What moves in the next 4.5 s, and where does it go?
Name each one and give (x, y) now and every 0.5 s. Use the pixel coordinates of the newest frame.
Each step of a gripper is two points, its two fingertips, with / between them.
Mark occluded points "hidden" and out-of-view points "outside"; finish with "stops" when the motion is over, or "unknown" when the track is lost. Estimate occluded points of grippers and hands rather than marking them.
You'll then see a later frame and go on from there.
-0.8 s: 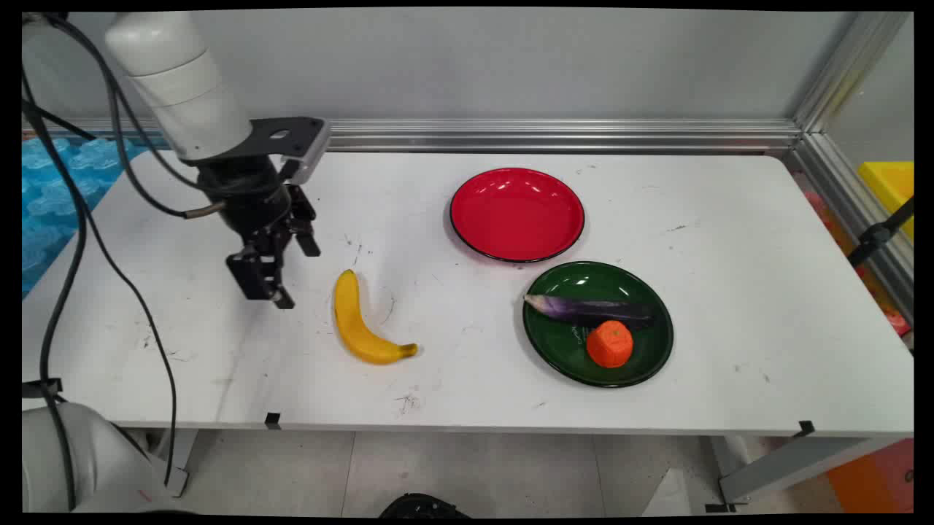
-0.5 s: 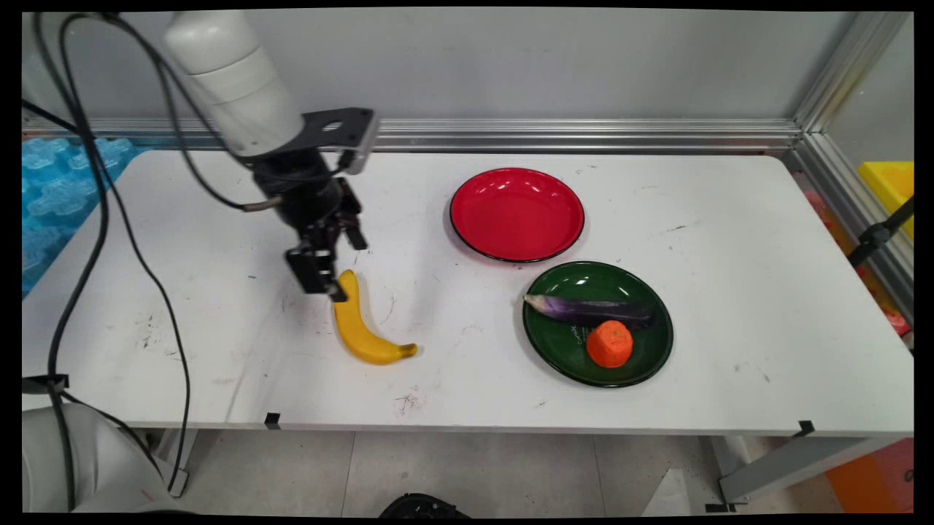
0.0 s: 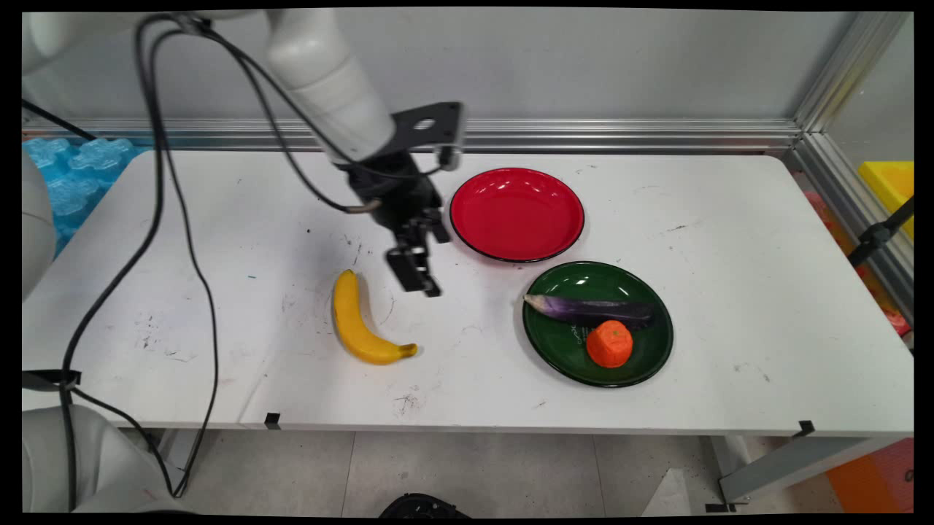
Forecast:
purple eggplant: (591, 311) (591, 311) (591, 311) (591, 311) (592, 301) (594, 282) (588, 255) (544, 218) (516, 197) (506, 191)
robot gripper: (433, 295)/(445, 241) (502, 300)/(507, 247) (545, 311)/(548, 259) (560, 323)/(564, 276) (565, 316)/(569, 279) (570, 295)/(575, 268) (565, 265)/(571, 245) (522, 225)/(528, 207) (494, 204)/(500, 186) (484, 198)/(490, 180)

